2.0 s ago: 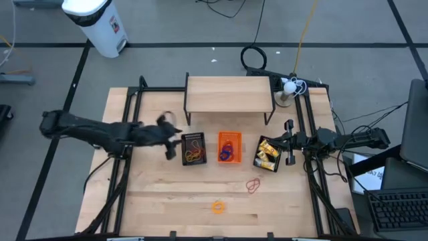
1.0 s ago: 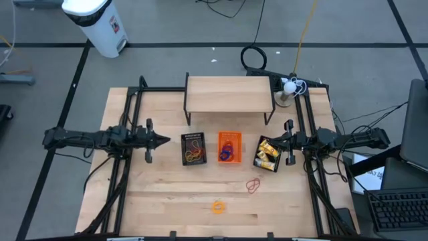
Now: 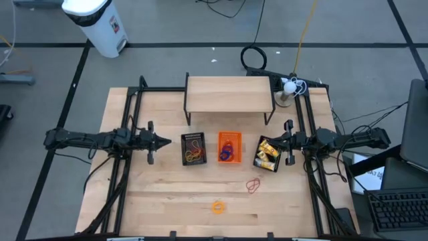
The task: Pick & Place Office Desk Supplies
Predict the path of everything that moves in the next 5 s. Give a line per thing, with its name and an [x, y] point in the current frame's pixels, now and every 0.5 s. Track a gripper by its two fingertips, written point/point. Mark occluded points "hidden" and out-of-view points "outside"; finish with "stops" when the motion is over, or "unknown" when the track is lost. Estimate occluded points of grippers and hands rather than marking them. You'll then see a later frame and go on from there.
robot's left gripper: [171, 142]/[171, 142] [171, 139]/[171, 140] [171, 139]/[171, 139] [171, 141]/[171, 142] [171, 141]/[171, 141] [171, 151]/[171, 151] [169, 147]/[169, 147] stops
robot's right gripper: [270, 140]/[270, 140] [270, 140]/[270, 140] [270, 140]/[270, 140] [270, 140]/[270, 140] [259, 151]/[259, 151] [230, 180]/[230, 180] [215, 199]/[215, 195] [217, 205]/[218, 197] [218, 206]/[219, 199] [218, 197]/[219, 196] [206, 202]/[206, 202]

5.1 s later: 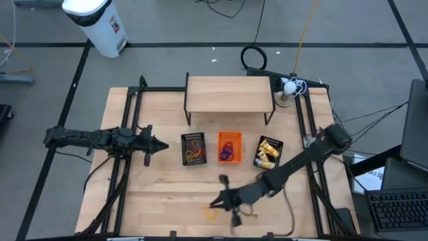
orange spiral hair tie: [211, 213] [231, 182] [251, 152] [258, 145] [259, 145] [248, 144] [231, 144] stops
robot's left gripper: [168, 146]/[168, 147] [169, 138]/[169, 139] [168, 132]/[169, 133] [169, 132]/[169, 133] [169, 137]/[169, 138] [169, 137]/[169, 138] stops
robot's right gripper: [208, 203]/[208, 203] [247, 148]/[247, 148] [256, 138]/[256, 138] [261, 135]/[261, 135] [264, 138]/[264, 138] [246, 137]/[246, 137] [231, 138]/[231, 138] [228, 141]/[230, 135] [246, 136]/[247, 131] [260, 133]/[260, 133] [268, 133]/[268, 133]

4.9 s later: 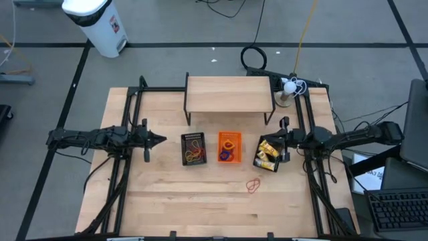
robot's right gripper: [266, 134]/[266, 134] [271, 132]/[271, 132] [269, 134]/[269, 134] [268, 134]/[268, 134] [268, 134]/[268, 134] [268, 134]/[268, 134] [268, 134]/[268, 134] [258, 146]/[258, 146] [244, 161]/[244, 161] [241, 166]/[241, 166] [243, 167]/[243, 167]

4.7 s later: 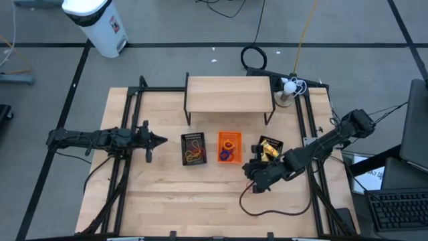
robot's right gripper: [242, 167]/[242, 167] [244, 167]/[244, 167] [244, 168]/[244, 168] [246, 167]/[246, 166] [245, 163]/[245, 162] [244, 169]/[243, 162] [249, 184]/[248, 176] [252, 194]/[251, 186] [251, 190]/[250, 183] [247, 183]/[247, 182] [237, 185]/[237, 185]

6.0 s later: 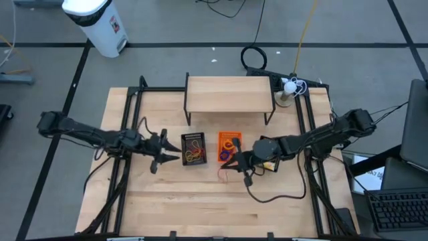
red rubber band: [223, 175] [218, 165] [217, 161] [217, 158] [218, 158] [204, 154] [190, 148] [191, 147] [193, 149] stops
robot's left gripper: [181, 152]/[180, 158] [202, 145]/[201, 162] [218, 150]/[217, 169] [219, 149]/[220, 165] [219, 158]/[219, 158] [208, 153]/[208, 153] [186, 144]/[186, 144] [194, 146]/[194, 146] [192, 148]/[193, 155] [180, 140]/[180, 150] [166, 140]/[166, 140]
robot's right gripper: [220, 166]/[220, 166] [219, 158]/[219, 158] [219, 154]/[219, 154] [219, 152]/[219, 152] [219, 152]/[219, 152] [225, 157]/[224, 144] [259, 141]/[259, 139] [258, 141]/[258, 141] [258, 140]/[258, 140] [258, 145]/[258, 145] [267, 136]/[267, 136]

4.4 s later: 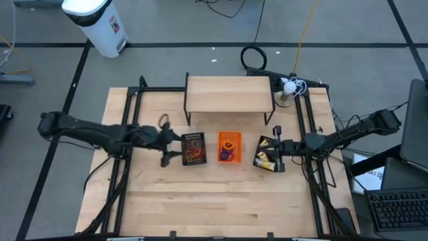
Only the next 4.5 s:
robot's left gripper: [185, 141]/[185, 153] [167, 141]/[167, 141] [162, 139]/[162, 139] [164, 138]/[164, 138] [166, 139]/[166, 140] [168, 140]/[168, 141] [169, 140]/[169, 140] [170, 148]/[170, 148] [170, 144]/[170, 144] [175, 146]/[176, 146]
robot's right gripper: [258, 147]/[258, 147] [265, 136]/[265, 136] [273, 136]/[273, 136] [275, 129]/[275, 129] [274, 130]/[274, 130] stops

